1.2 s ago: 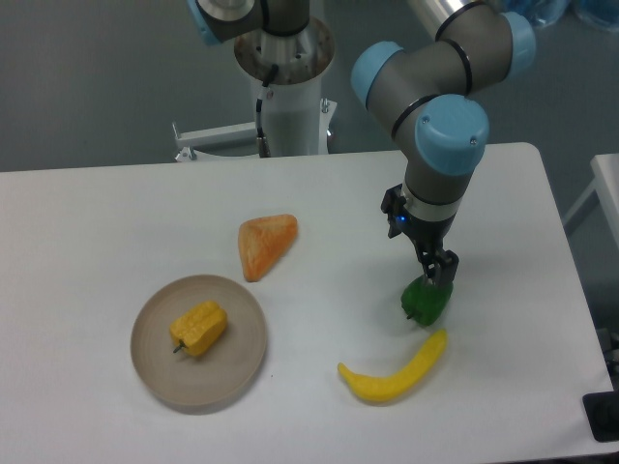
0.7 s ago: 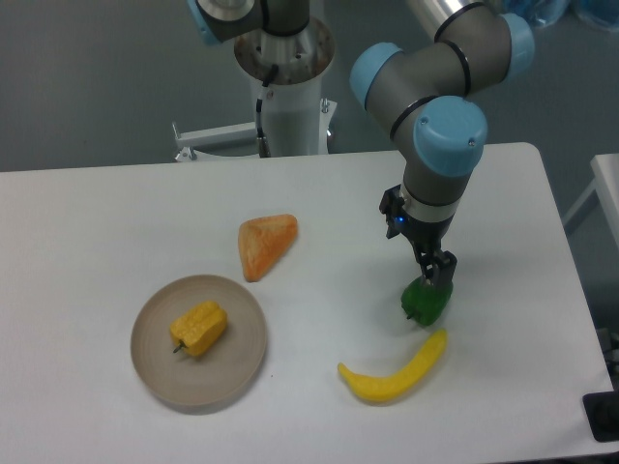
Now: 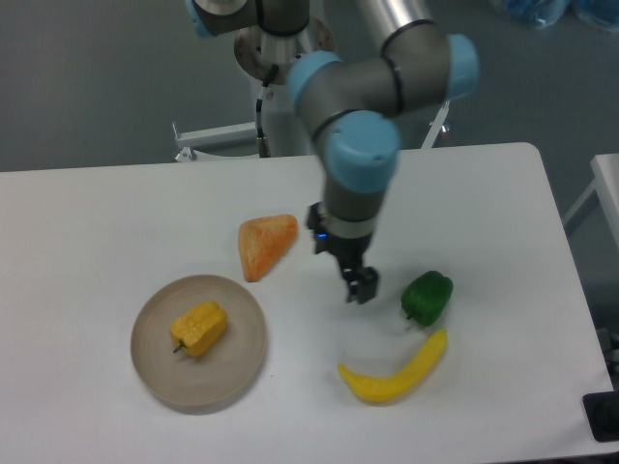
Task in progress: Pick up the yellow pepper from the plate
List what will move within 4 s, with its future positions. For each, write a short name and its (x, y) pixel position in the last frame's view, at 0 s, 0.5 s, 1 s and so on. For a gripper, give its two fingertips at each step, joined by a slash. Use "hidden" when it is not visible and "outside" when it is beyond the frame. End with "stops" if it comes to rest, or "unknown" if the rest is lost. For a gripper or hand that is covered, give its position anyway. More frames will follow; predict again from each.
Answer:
yellow pepper: (199, 329) (199, 329) (199, 329) (199, 329) (199, 329) (215, 322) (266, 297) (333, 270) (401, 243)
gripper: (353, 298)/(323, 254) (273, 304)/(237, 266) (233, 332)/(194, 299) (224, 339)/(187, 306) (219, 348)/(181, 318) (207, 330)/(207, 330) (275, 288)/(275, 288) (353, 253)/(353, 253) (407, 245)/(407, 245)

